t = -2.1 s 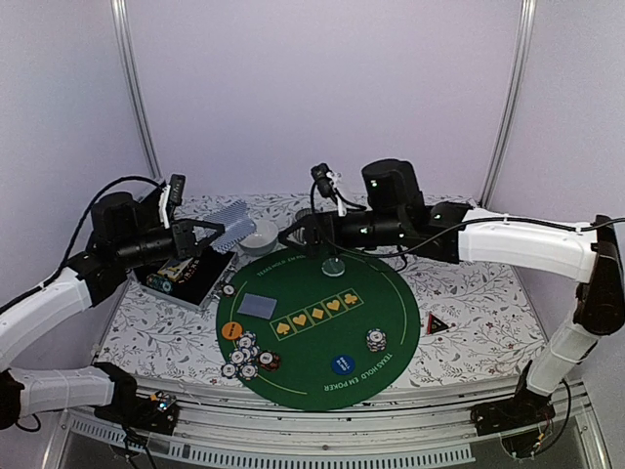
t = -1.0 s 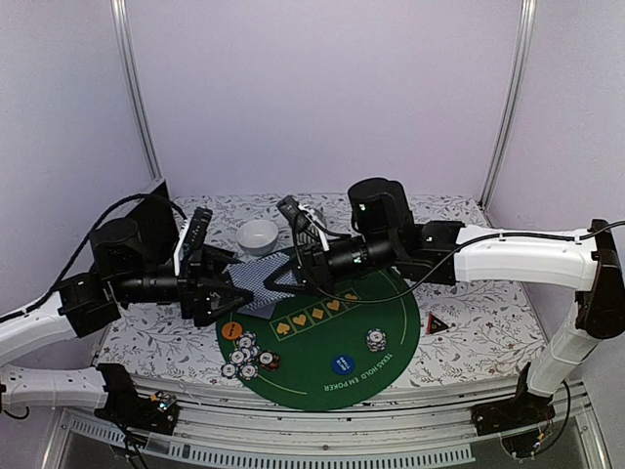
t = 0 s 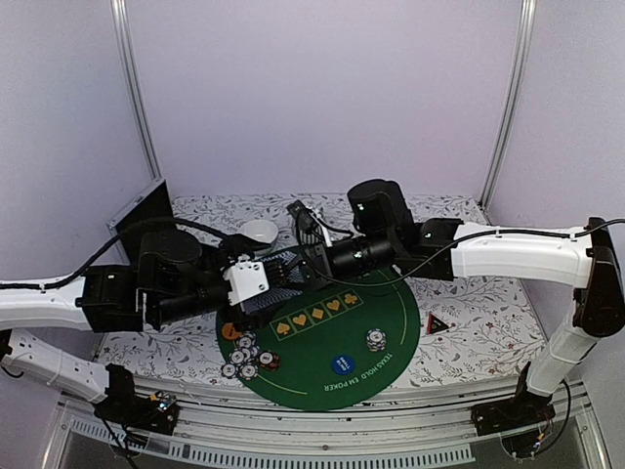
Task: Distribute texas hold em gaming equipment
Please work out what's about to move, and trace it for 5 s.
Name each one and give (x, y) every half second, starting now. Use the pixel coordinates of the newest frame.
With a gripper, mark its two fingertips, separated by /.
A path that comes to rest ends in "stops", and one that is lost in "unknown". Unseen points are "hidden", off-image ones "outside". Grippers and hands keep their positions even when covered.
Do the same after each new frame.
blue-backed deck of cards: (271, 282) (268, 291) stops
blue-backed playing card: hidden hidden hidden hidden hidden hidden hidden (272, 292) (275, 292) (280, 289) (293, 270)
robot's left gripper: (268, 246)/(284, 302) (273, 262)/(284, 309) (272, 265)/(283, 315) (272, 269)/(281, 310) (269, 271)/(278, 306) (270, 279)/(277, 313) stops
robot's right gripper: (275, 284)/(277, 284) (270, 293)/(273, 293) (270, 296)/(272, 296) (270, 293)/(273, 293) (268, 295)/(274, 294) (269, 296)/(277, 295) (279, 294)/(289, 293) (284, 296)/(293, 295) (291, 293)/(295, 292) (297, 291)/(297, 291) (311, 268)/(312, 268)

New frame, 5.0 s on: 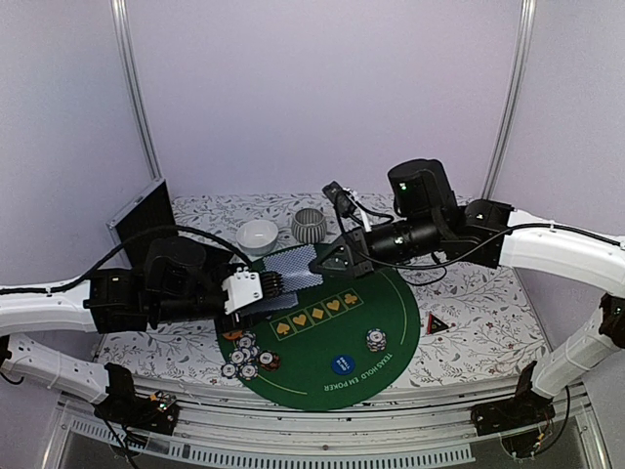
blue-backed playing card: (293, 270) (369, 259) (385, 282) (391, 301) (395, 316) stops
blue-backed playing card: hidden hidden hidden hidden hidden hidden hidden (275, 296) (284, 294) (304, 275) (327, 249)
robot's right gripper: (311, 268)/(312, 268) (382, 261)/(382, 261) (405, 303)/(405, 303) (407, 307)/(420, 313) (363, 267)/(391, 262) (278, 299)/(297, 283) (273, 297)/(292, 284) (283, 294)/(298, 284) (290, 290)/(295, 287) (301, 287)/(302, 286) (354, 224)/(355, 224)

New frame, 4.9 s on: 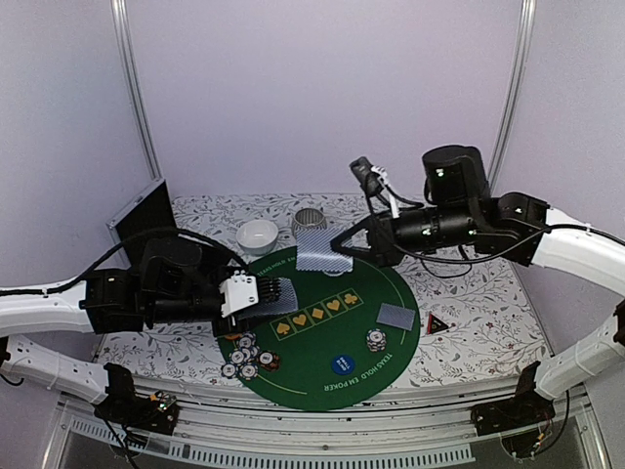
robot's right gripper: (332, 246)/(333, 246) (343, 245)/(343, 245) (260, 283)/(260, 284) (256, 296)/(262, 301) (256, 271)/(281, 283) (300, 233)/(331, 229) (294, 284)/(308, 269) (265, 295)/(267, 292) (265, 294)/(266, 293) (266, 295)/(268, 291) (270, 295)/(277, 289)

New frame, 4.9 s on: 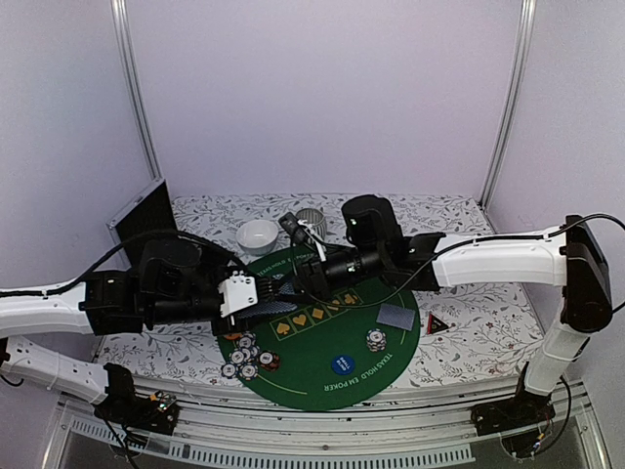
blue-backed playing card: hidden (270, 292) (272, 293) (273, 293) (278, 288) (304, 261) (382, 284) (397, 303) (395, 309) stops
robot's right gripper: (268, 295)/(274, 290) (278, 289)/(286, 282) (285, 292)/(293, 285) (292, 291)/(298, 285) (296, 288)/(297, 287) (319, 261)/(319, 261) (417, 282)/(418, 282) (411, 304)/(411, 305) (410, 303)/(420, 307) (389, 258)/(417, 255) (278, 295)/(298, 273)

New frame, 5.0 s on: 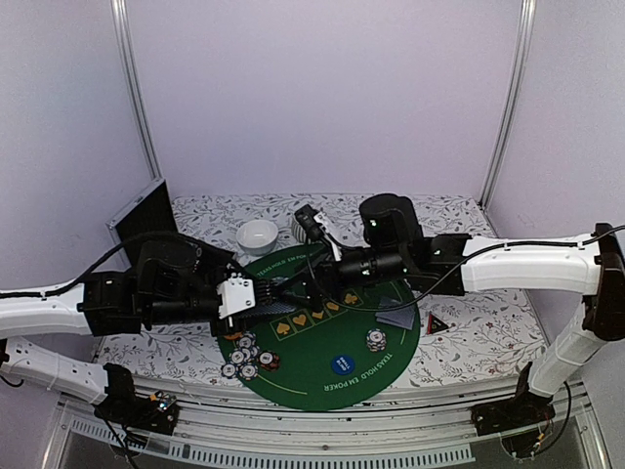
blue-backed deck of cards: (265, 297) (265, 297) (265, 294) (265, 294) (265, 294) (264, 293) (264, 292) (259, 270) (231, 248) (221, 242) (221, 242)
four of clubs card: hidden hidden hidden hidden (277, 292) (286, 285) (313, 260) (342, 243) (309, 267) hidden hidden
robot's left gripper: (268, 285)/(272, 313) (268, 286)/(272, 314) (267, 282)/(271, 310) (266, 283)/(270, 310) (266, 282)/(271, 310) (266, 281)/(270, 309) (265, 280)/(270, 308) (256, 258)/(265, 284) (220, 239)/(236, 259) (207, 237)/(224, 255) (210, 239)/(227, 257)
robot's right gripper: (275, 294)/(294, 273) (267, 293)/(286, 276) (278, 289)/(288, 280) (283, 290)/(291, 283) (288, 288)/(295, 282) (300, 282)/(302, 280) (326, 260)/(327, 260) (368, 240)/(368, 240) (319, 269)/(320, 268) (293, 303)/(293, 302) (285, 341)/(285, 340)

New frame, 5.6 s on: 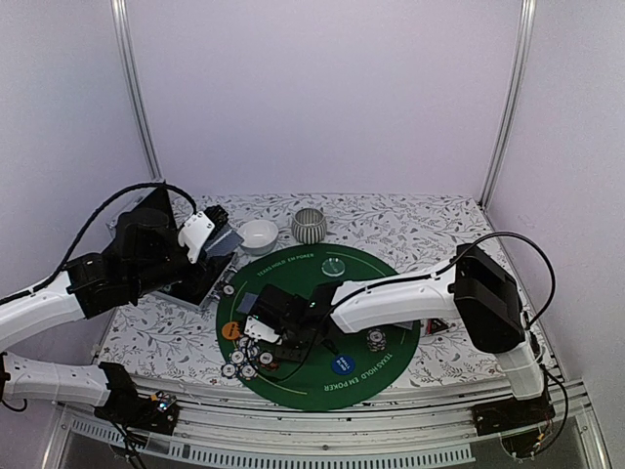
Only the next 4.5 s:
blue-backed deck of cards: (220, 241) (220, 241) (220, 241) (223, 244) (232, 256) (239, 273) (239, 274) (242, 284) stops
robot's left gripper: (212, 240)/(229, 258) (212, 240)/(229, 258) (212, 240)/(229, 258) (215, 242)/(231, 260) (234, 258)/(245, 278) (243, 270)/(251, 292) (243, 272)/(250, 292) (242, 268)/(253, 302) (246, 273)/(256, 302) (245, 273)/(254, 300)
robot's right gripper: (285, 341)/(285, 340) (281, 341)/(281, 340) (278, 348)/(282, 335) (269, 335)/(276, 317) (268, 250)/(293, 224) (240, 275)/(261, 258) (240, 274)/(252, 263) (243, 277)/(245, 275) (247, 281)/(249, 280) (247, 282)/(250, 280)

